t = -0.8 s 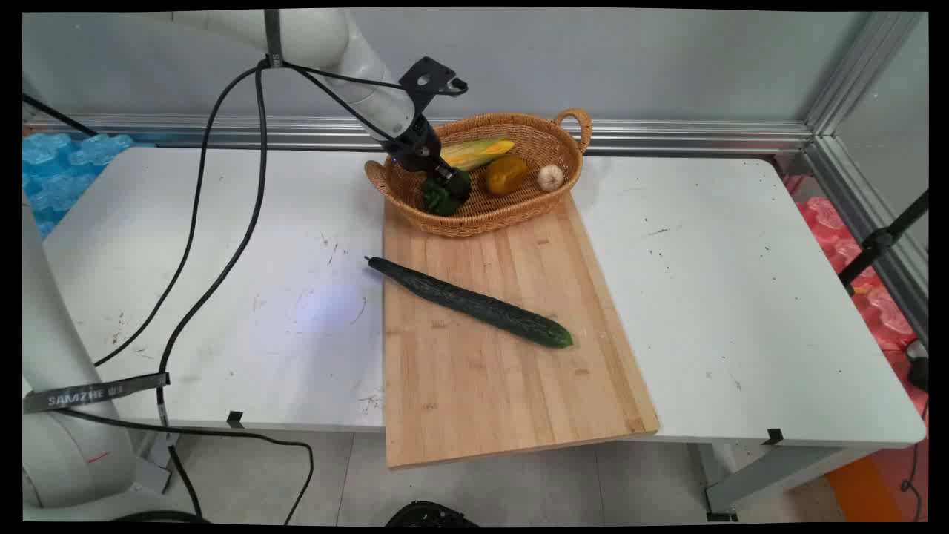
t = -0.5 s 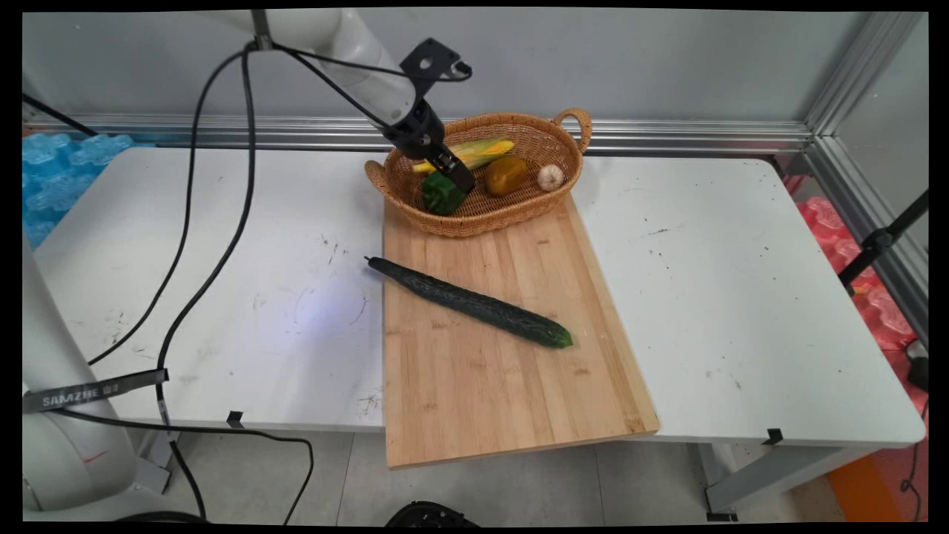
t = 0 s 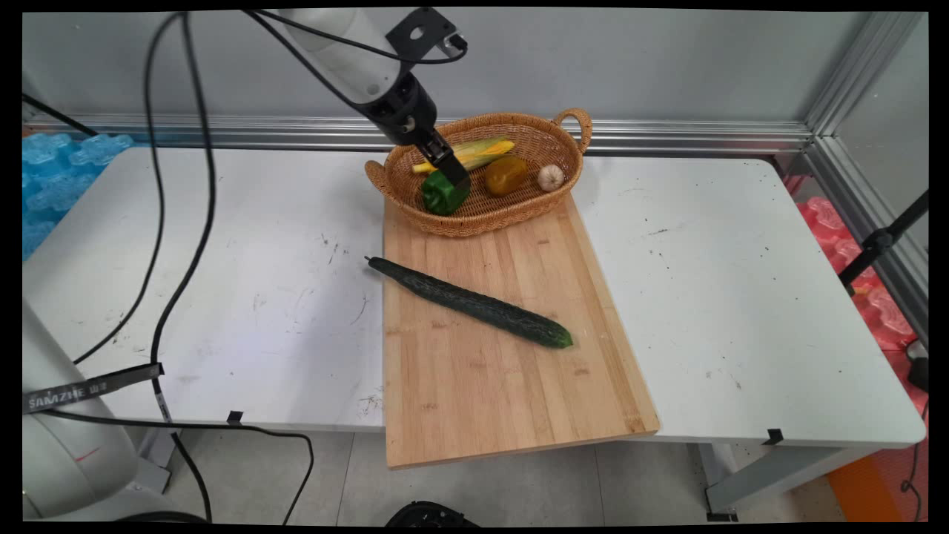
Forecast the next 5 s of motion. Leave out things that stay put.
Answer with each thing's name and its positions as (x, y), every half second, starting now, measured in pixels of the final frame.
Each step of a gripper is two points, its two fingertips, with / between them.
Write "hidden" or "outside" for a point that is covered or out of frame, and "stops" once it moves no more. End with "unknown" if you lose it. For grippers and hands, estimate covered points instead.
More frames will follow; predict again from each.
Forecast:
green cucumber: (476, 304) (476, 304) (476, 304) (476, 304) (476, 304) (476, 304) (476, 304) (478, 300) (488, 281) (497, 260) (505, 218)
robot gripper: (460, 182)/(449, 165) (417, 208)/(421, 183) (414, 236)/(430, 203) (414, 264)/(441, 224) (417, 293)/(454, 246) (441, 320)/(476, 273) (452, 326)/(482, 286) (463, 315)/(481, 291) (474, 293)/(489, 272) (486, 270)/(497, 251) (496, 228)/(502, 209)

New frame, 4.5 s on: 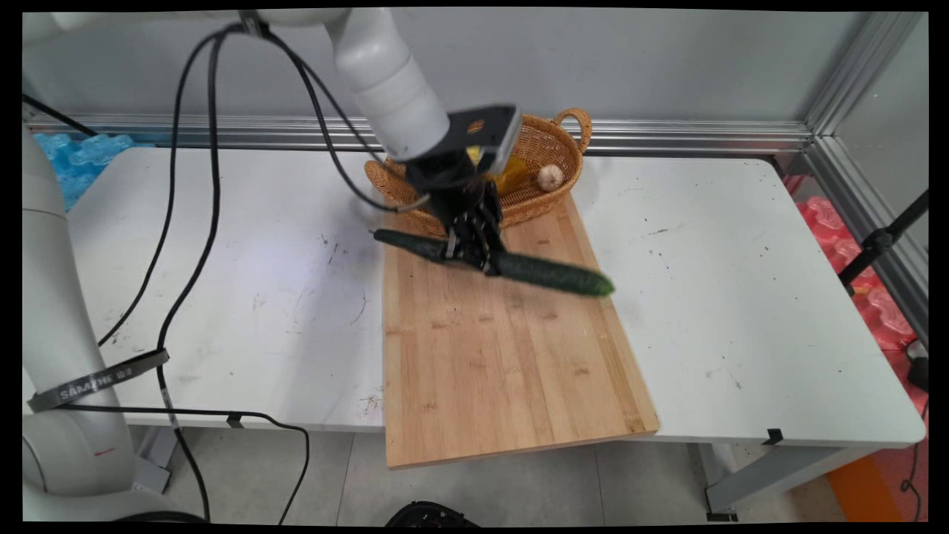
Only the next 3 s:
green cucumber: (497, 263) (504, 221) (512, 180) (519, 142) (525, 154) (531, 167) (535, 178)
robot gripper: (485, 273)/(497, 254) (495, 230)/(502, 212) (506, 188)/(507, 171) (516, 149)/(512, 133) (521, 163)/(516, 147) (526, 178)/(521, 161) (531, 190)/(525, 174)

